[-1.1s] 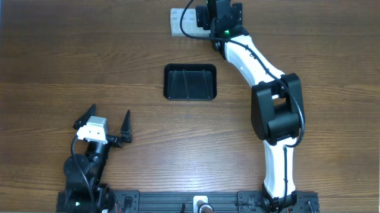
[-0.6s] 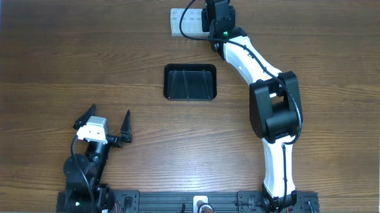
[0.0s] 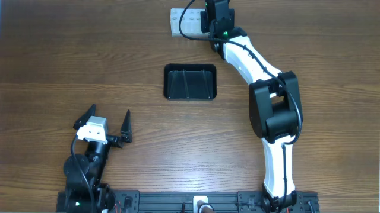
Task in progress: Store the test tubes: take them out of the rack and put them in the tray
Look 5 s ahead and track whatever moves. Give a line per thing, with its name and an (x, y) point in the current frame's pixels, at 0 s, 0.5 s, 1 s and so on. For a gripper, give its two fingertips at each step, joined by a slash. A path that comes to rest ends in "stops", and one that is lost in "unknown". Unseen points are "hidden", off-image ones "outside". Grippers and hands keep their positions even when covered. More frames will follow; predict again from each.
clear test tube: hidden hidden hidden hidden hidden (203, 75) (199, 83) (197, 84) (198, 84) (201, 84) (201, 84)
robot's right gripper: (212, 10)/(218, 9) (213, 10)/(217, 9) (215, 10)/(216, 10) outside (218, 17)/(221, 17) (201, 59)/(203, 59) (196, 67)/(199, 66) (191, 67)/(203, 66) (229, 22)/(269, 13) (294, 88)/(339, 91) (273, 105)/(308, 107)

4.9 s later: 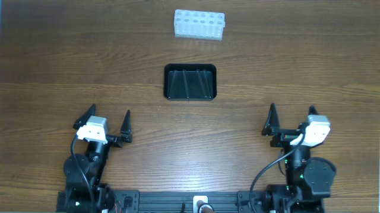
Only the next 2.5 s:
robot's right gripper: (276, 103)/(312, 105) (272, 105)/(305, 110) stops

